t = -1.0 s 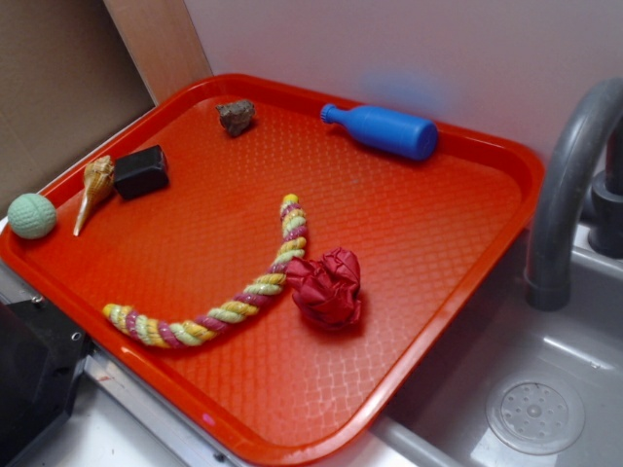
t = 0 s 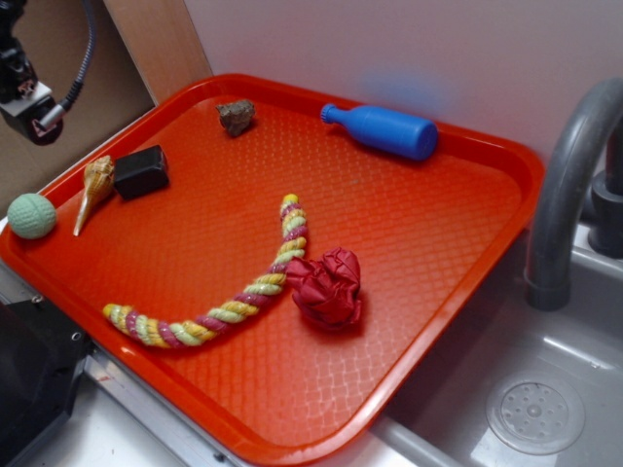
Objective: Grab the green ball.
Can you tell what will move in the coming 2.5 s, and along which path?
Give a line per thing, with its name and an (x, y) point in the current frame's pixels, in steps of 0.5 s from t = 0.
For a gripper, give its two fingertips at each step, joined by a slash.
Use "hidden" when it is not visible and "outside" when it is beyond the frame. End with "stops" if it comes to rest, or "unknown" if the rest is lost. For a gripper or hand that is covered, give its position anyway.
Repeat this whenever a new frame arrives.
green textured ball: (31, 216) (31, 216) (30, 215) (33, 215) (34, 215) (37, 161)
robot's right gripper: outside/(45, 118) outside/(48, 188) outside/(47, 219) (9, 208)/(46, 216) (12, 210)/(43, 215) (19, 166)/(48, 171)

